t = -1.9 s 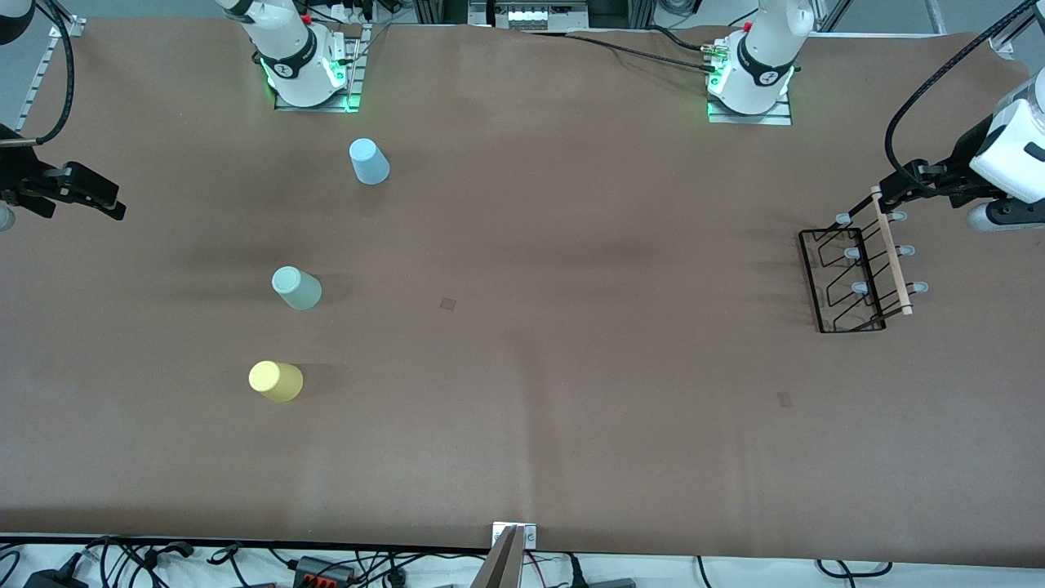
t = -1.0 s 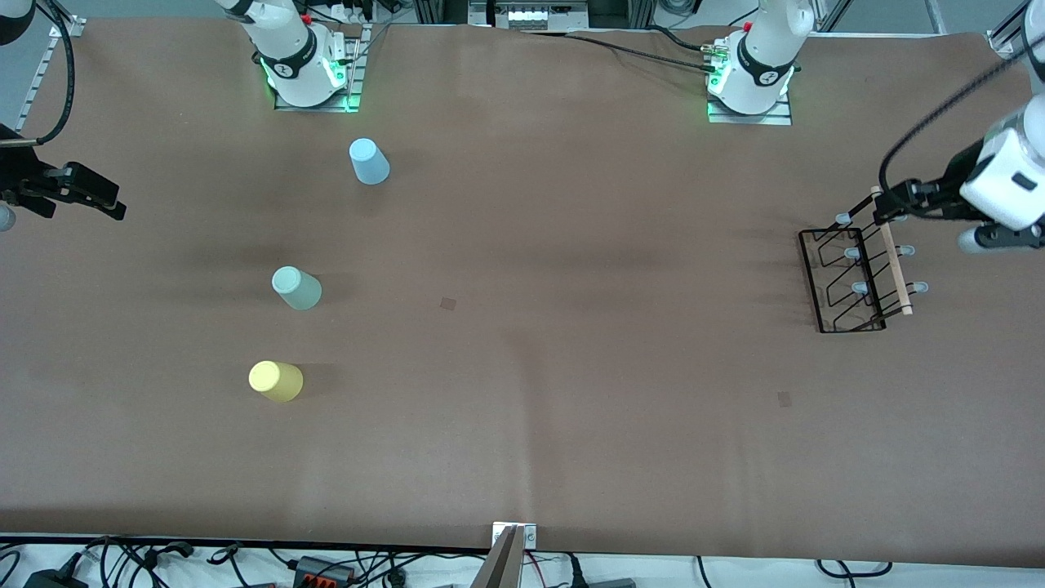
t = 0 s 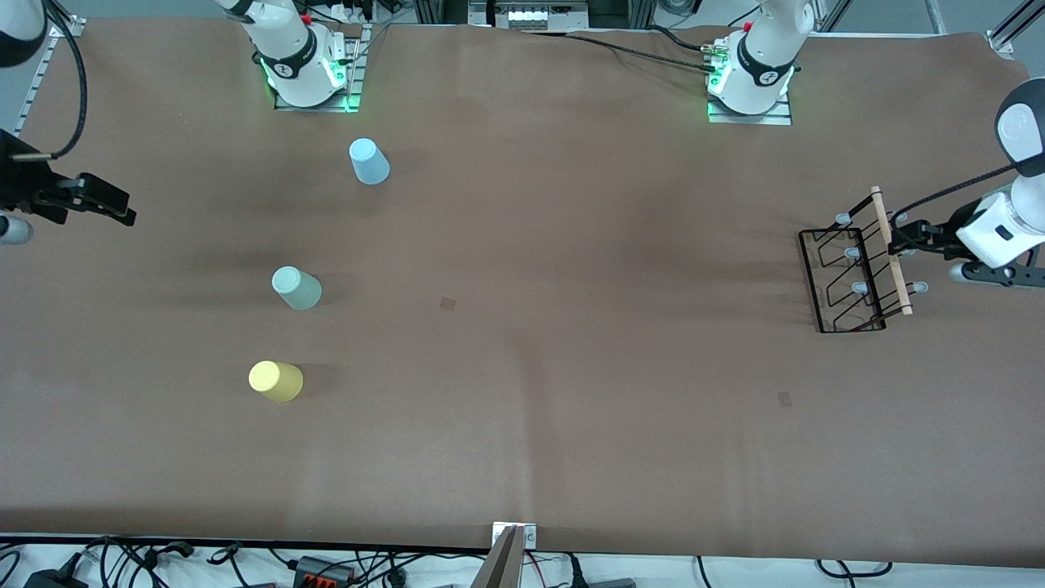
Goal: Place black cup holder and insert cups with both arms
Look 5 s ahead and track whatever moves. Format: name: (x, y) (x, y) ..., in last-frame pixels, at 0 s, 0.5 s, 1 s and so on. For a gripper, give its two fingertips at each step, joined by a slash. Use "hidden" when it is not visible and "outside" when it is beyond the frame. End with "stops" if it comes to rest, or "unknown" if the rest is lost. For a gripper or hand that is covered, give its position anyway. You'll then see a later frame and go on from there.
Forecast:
black wire cup holder with wooden handle: (859, 268) (859, 268) (859, 268) (859, 268) (859, 268) (859, 267) (838, 260) (782, 244) (726, 228) (656, 225) (588, 234)
robot's left gripper: (893, 250)/(945, 255) (877, 245)/(924, 252) (880, 244)/(919, 250) (875, 243)/(908, 248) (878, 245)/(899, 246) (883, 245)/(891, 246) (879, 241)/(887, 241) (855, 227)/(864, 227) (766, 214)/(776, 215) (664, 206)/(673, 207) (581, 218)/(589, 218)
robot's right gripper: (68, 219)/(131, 221) (115, 242)/(173, 241) (151, 250)/(207, 247) (195, 270)/(247, 265) (238, 292)/(287, 289) (256, 291)/(301, 290) (269, 285)/(311, 287) stops

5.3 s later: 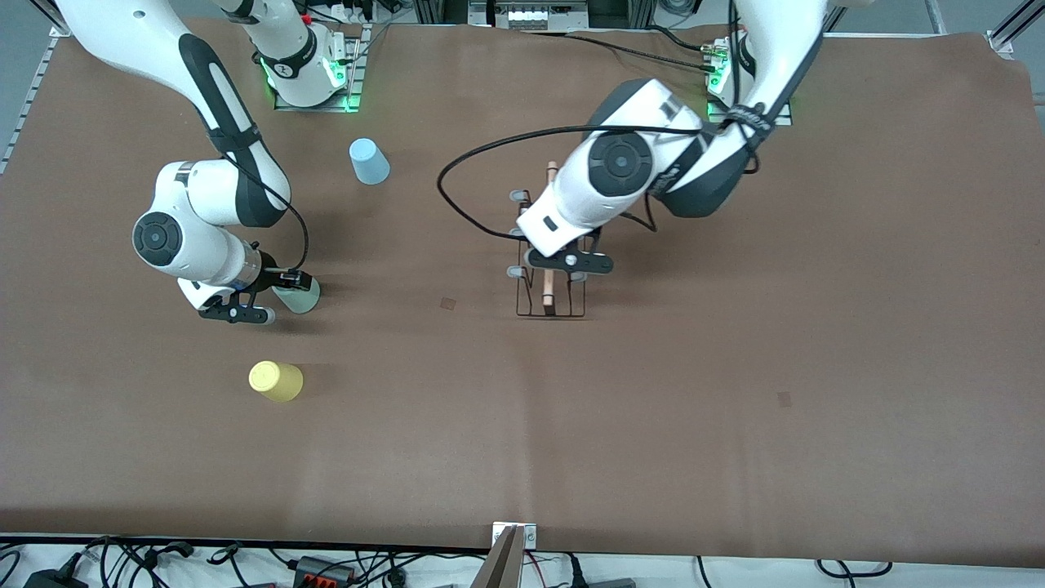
pale green cup: (296, 291) (287, 298) (275, 304) (277, 304) (282, 304) (313, 288) (364, 262) (426, 226) (483, 195) (503, 193) (505, 192)
robot's left gripper: (544, 225)/(553, 226) (533, 225)/(541, 225) (533, 226)/(542, 226) (532, 227)/(540, 227) (525, 219)/(553, 220) (580, 227)/(618, 225) (691, 241)/(741, 236) (813, 247)/(871, 236) (849, 237)/(910, 226) stops
robot's right gripper: (275, 283)/(304, 286) (264, 290)/(294, 293) (245, 297)/(278, 299) (250, 296)/(283, 297) (256, 296)/(290, 296) (269, 293)/(303, 292) (325, 265)/(359, 260) (410, 218)/(445, 209) (459, 192)/(492, 181) (472, 201)/(504, 189) (478, 198)/(509, 186)

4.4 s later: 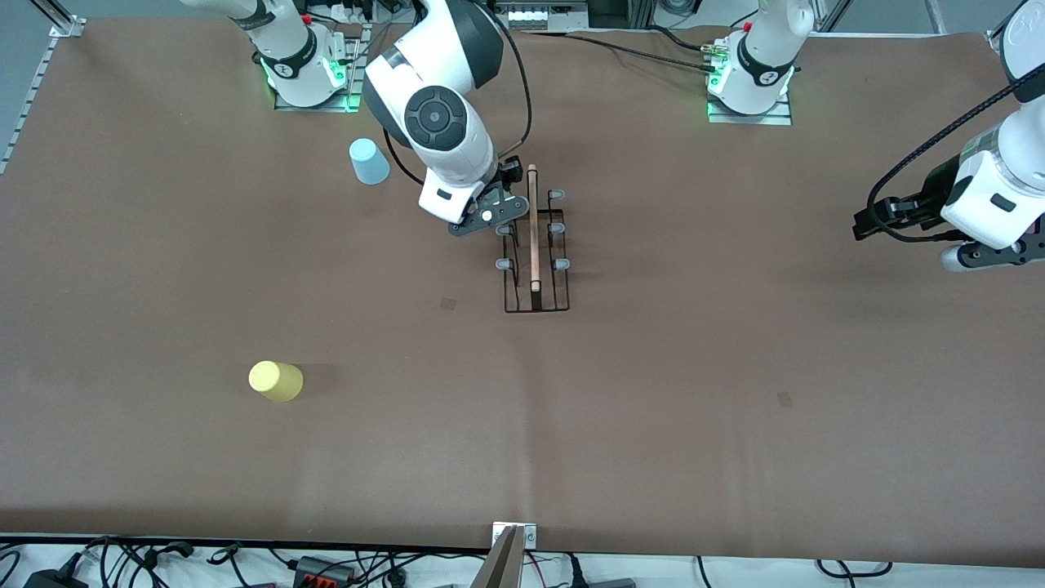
robot's right gripper: (471, 199)/(503, 187) (477, 199)/(508, 187) (477, 194)/(508, 183) (477, 194)/(508, 182) (481, 198)/(512, 187) (486, 203)/(515, 192) (479, 207)/(523, 193) (419, 232)/(472, 225) (275, 296)/(329, 304) (228, 337)/(280, 347) (224, 365)/(271, 369)

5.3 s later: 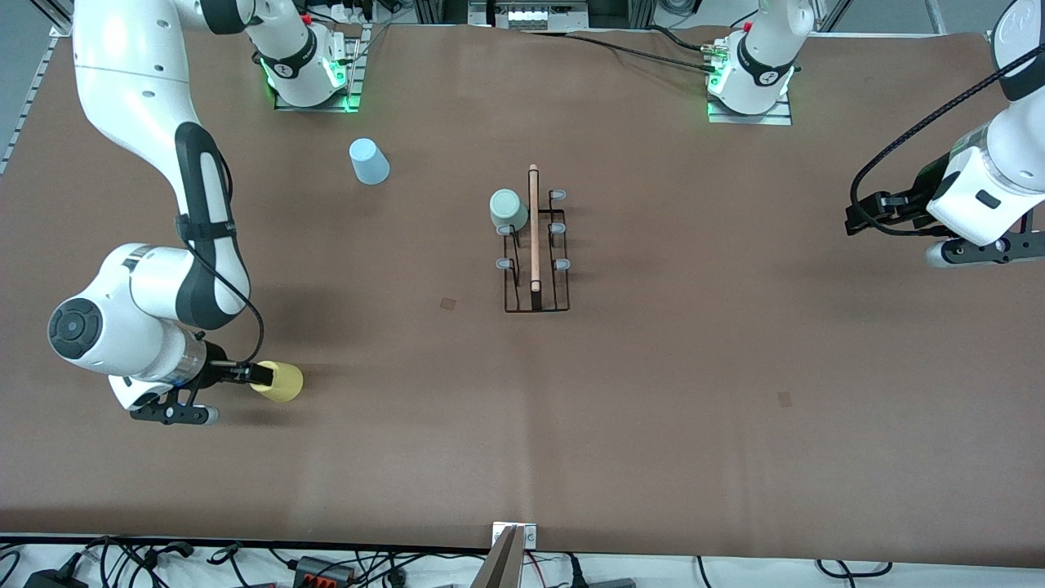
yellow cup: (276, 381) (276, 381) (276, 381) (276, 381) (276, 381) (276, 381) (278, 378) (281, 372) (316, 360) (418, 325) (498, 275)
robot's right gripper: (222, 377)/(267, 380) (239, 390)/(283, 392) (244, 389)/(288, 388) (249, 385)/(293, 384) (253, 376)/(296, 374) (248, 382)/(292, 380) (251, 382)/(290, 380) (257, 375)/(288, 373) (283, 369)/(316, 361) (402, 324)/(437, 312) (472, 281)/(507, 270)

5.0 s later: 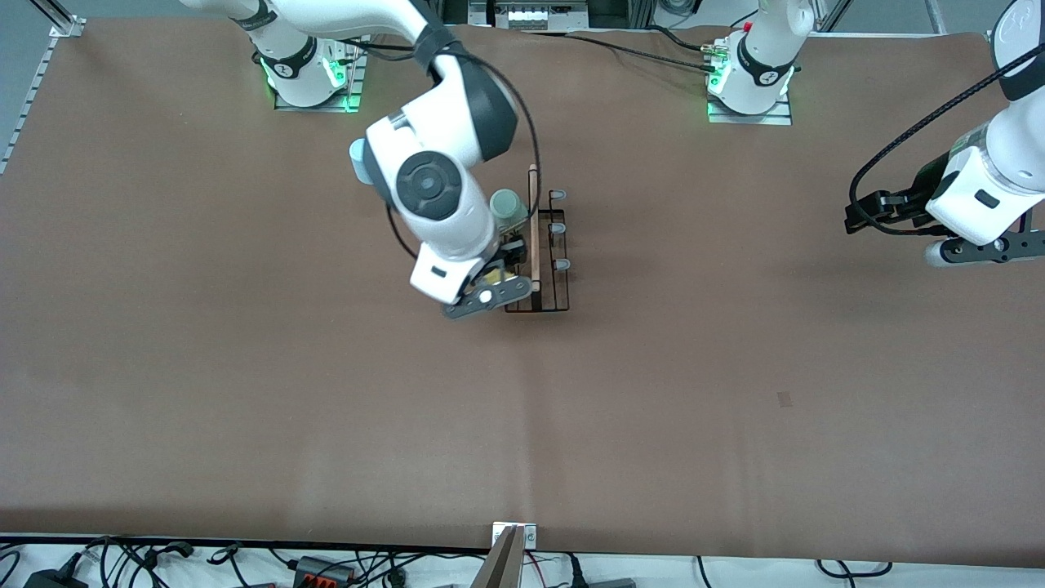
robot's right gripper: (473, 280)/(507, 269) (484, 277)/(517, 266) (487, 280)/(519, 269) (487, 281)/(519, 270) (486, 280)/(517, 270) (485, 280)/(517, 270) (489, 281)/(520, 271) (490, 282)/(521, 272) (486, 281)/(532, 268) (456, 289)/(507, 279) (350, 297)/(409, 298)

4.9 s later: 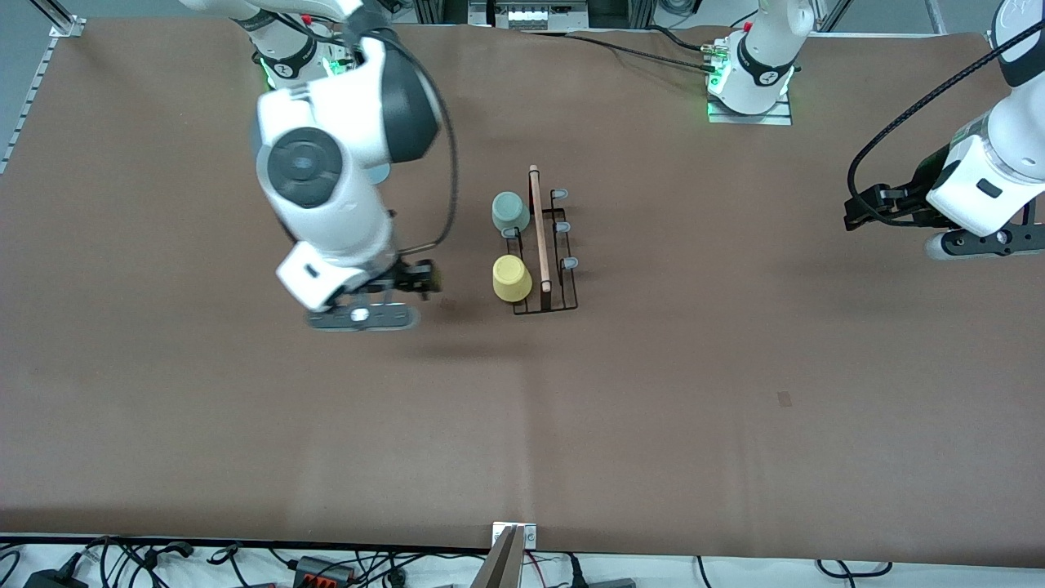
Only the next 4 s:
robot's right gripper: (364, 296)/(421, 295) (288, 309)/(349, 315) (156, 324)/(215, 338) (38, 304)/(100, 315) (8, 275)/(77, 280) (25, 259)/(92, 265) (53, 227)/(116, 233) (46, 226)/(111, 231) (45, 226)/(110, 230)

